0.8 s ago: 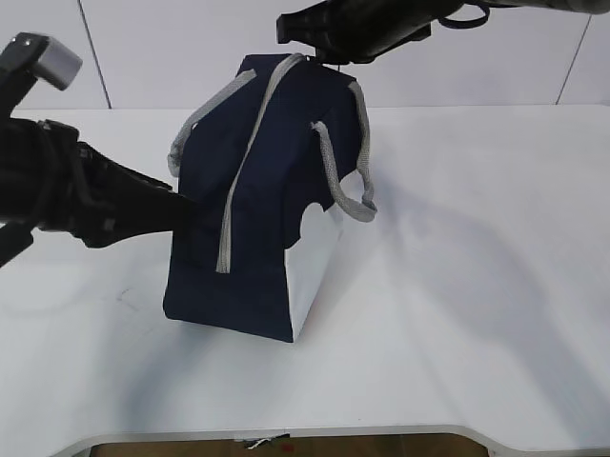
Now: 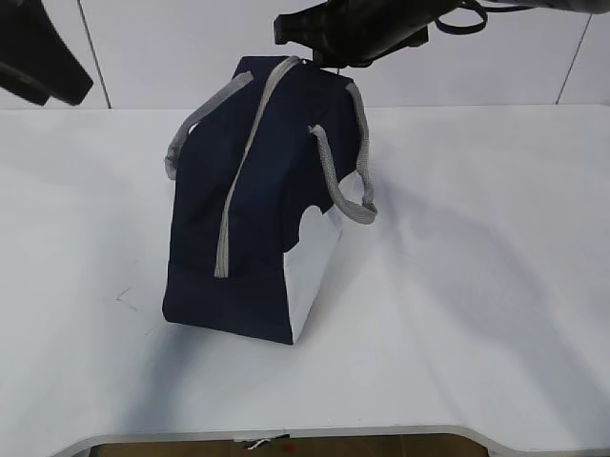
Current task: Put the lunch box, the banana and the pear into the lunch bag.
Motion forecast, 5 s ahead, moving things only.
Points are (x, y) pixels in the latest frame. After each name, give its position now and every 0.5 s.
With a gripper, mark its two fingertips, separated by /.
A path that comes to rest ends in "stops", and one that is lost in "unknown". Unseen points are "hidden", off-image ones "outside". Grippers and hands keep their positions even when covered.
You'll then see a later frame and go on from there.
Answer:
navy and white lunch bag: (261, 197) (261, 197) (261, 197) (258, 196) (248, 191) (241, 192) (239, 195) (237, 199) (235, 202) (233, 202) (230, 201)
robot's left gripper: (57, 94)/(88, 94) (150, 109)/(177, 101) (194, 125)/(219, 118) (220, 133)/(224, 133) (201, 113)/(202, 113) (198, 108)/(199, 109) (194, 108)/(195, 108) (193, 108)/(194, 109) (192, 108)/(192, 109) (189, 111)/(190, 111) (182, 112)/(184, 113)
robot's right gripper: (322, 61)/(324, 61) (323, 63)/(324, 63) (321, 54)/(323, 54) (317, 35)/(319, 35) (317, 28)/(319, 28) (341, 59)/(342, 58) (339, 98)/(340, 98) (337, 115)/(338, 115) (337, 125)/(338, 125) (338, 122)/(340, 121) (333, 96)/(358, 94)

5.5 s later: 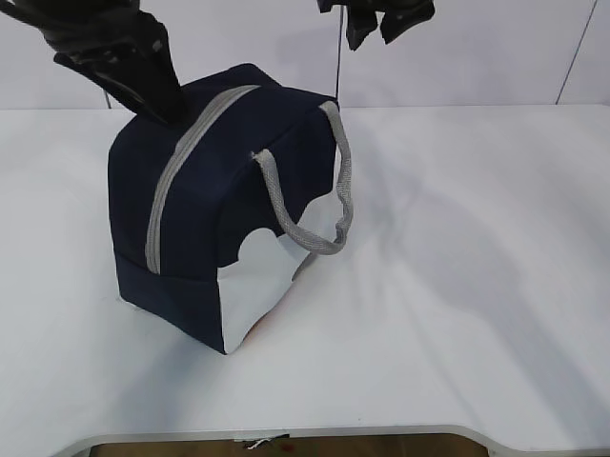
robot's left gripper: (154, 108)/(184, 117) (114, 67)/(150, 76) outside outside outside stops
robot's right gripper: (356, 43)/(388, 37) outside outside outside outside stops

